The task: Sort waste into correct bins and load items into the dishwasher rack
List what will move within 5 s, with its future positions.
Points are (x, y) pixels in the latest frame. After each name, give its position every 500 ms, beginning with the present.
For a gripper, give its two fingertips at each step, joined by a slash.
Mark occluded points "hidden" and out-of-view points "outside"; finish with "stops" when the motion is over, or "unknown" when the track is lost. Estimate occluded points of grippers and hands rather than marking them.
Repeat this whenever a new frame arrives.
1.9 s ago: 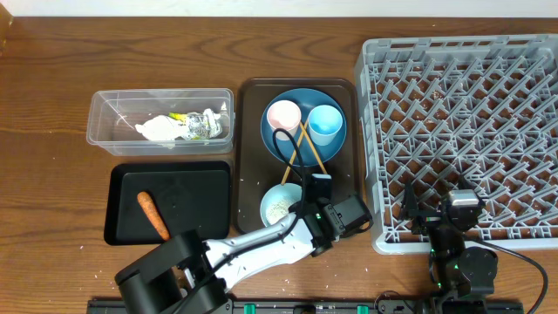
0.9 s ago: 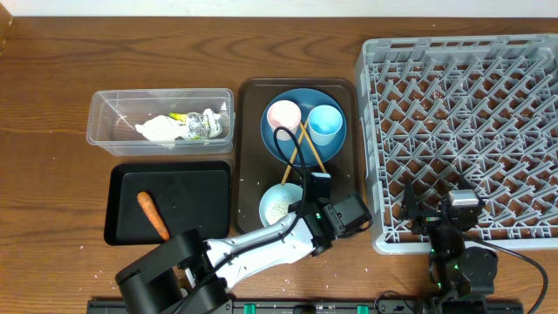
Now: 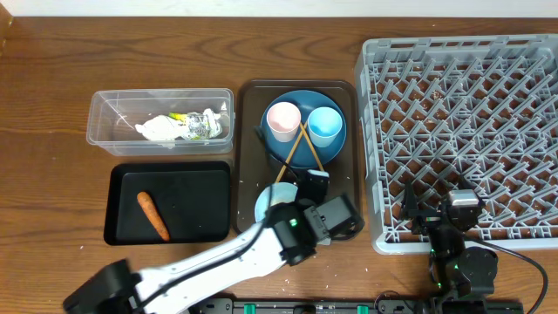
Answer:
light blue bowl: (278, 206) (229, 187) hidden (184, 188) (185, 191) (197, 187) (194, 185) (185, 184) (177, 182) stops
robot's left gripper: (309, 214)/(310, 214) (262, 192)/(263, 192) (223, 175)/(224, 175) (203, 176)/(204, 175) (200, 187)/(201, 187) (216, 185)/(217, 185) (193, 173)/(194, 173) (177, 174)/(177, 174) (172, 173)/(172, 172) (170, 166)/(170, 165) (172, 169)/(172, 168)

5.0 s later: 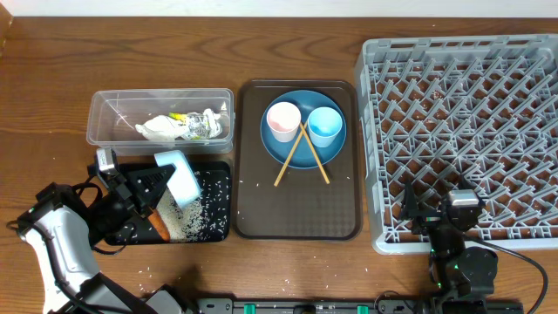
light blue bowl: (179, 179) (179, 177) (179, 176) (179, 178) (179, 182) (180, 188) (182, 190) (183, 194) (190, 197) (193, 190) (208, 183)
robot's left gripper: (172, 169)/(172, 168) (172, 168)/(172, 168) (171, 168)/(171, 167) (168, 169)/(168, 168) (169, 170)/(169, 170) (174, 177)/(173, 176) (175, 178)/(175, 178) (177, 183)/(177, 182) (181, 184)/(181, 184) (186, 182)/(186, 182) (210, 171)/(210, 171)

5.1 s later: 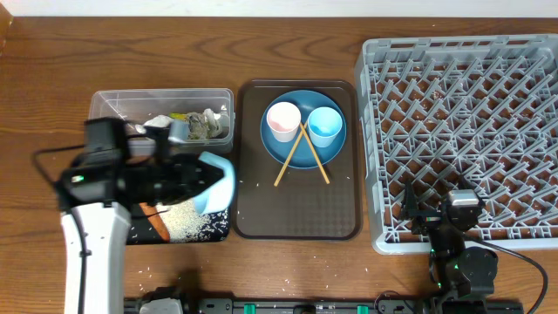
light blue bowl: (212, 182) (254, 203) (288, 210) (296, 210) stops
robot's left gripper: (222, 174)/(223, 174) (280, 201)/(281, 201) (318, 214)/(319, 214) (307, 210)/(325, 213) (266, 181)/(297, 183) (217, 168)/(263, 167) (182, 167)/(233, 165) (140, 177)/(198, 169) (130, 181)/(188, 170) stops
robot's right gripper: (408, 179)/(456, 177) (408, 179)/(456, 177) (408, 179)/(456, 177) (408, 179)/(456, 177) (408, 179)/(456, 177) (408, 179)/(456, 177) (398, 182)/(443, 177) (409, 187)/(458, 183) (397, 154)/(427, 152) (340, 164)/(357, 160) (317, 165)/(335, 160)

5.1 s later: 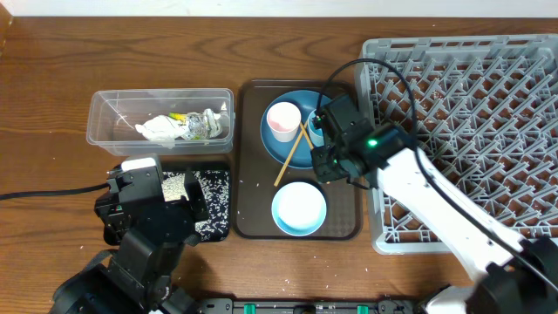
wooden chopstick: (314, 152) (314, 152) hidden hidden hidden hidden hidden (323, 113) (373, 102) (390, 108) (390, 118)
robot's right gripper: (316, 166)/(334, 161) (316, 174)/(331, 170) (316, 177)/(326, 174) (319, 183)/(329, 180) (322, 182)/(327, 180) (328, 185)/(328, 185) (322, 170)/(322, 170) (340, 161)/(340, 161) (385, 152)/(385, 152) (395, 161)/(395, 161) (393, 167)/(393, 167)

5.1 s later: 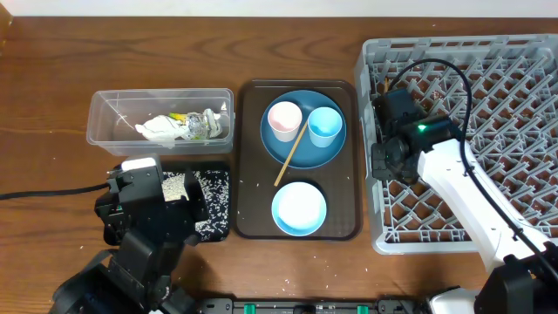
wooden chopstick: (390, 120) (386, 153) (386, 153) (386, 153) (386, 153) (386, 153) (385, 148) stops
robot's right gripper: (391, 167)/(395, 167) (381, 172)/(396, 172) (326, 159)/(358, 166) (291, 159)/(313, 168) (282, 158)/(301, 166) (278, 163)/(293, 170) (273, 168)/(288, 174) (272, 169)/(286, 175) (271, 171)/(284, 177) (273, 172)/(283, 176) (277, 173)/(282, 175)

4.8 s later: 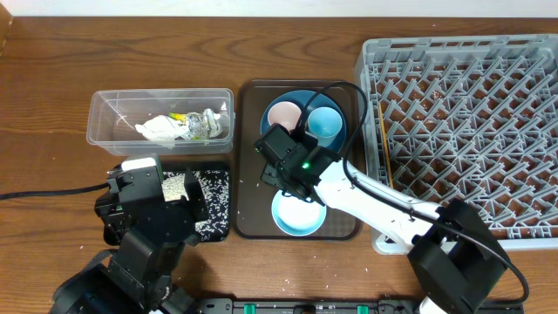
wooden chopstick: hidden hidden (291, 147) (291, 145) (296, 134) (335, 124) (371, 124) (381, 123) (390, 123) (399, 126) (398, 123)
robot's right gripper: (276, 172)/(283, 175) (278, 174)/(283, 176) (280, 175)/(284, 177) (282, 176)/(282, 176) (283, 169)/(283, 169) (320, 159)/(320, 159) (375, 169)/(375, 169) (382, 165)/(382, 165) (393, 173)/(393, 173) (399, 174)/(399, 174) (398, 171)/(398, 171)

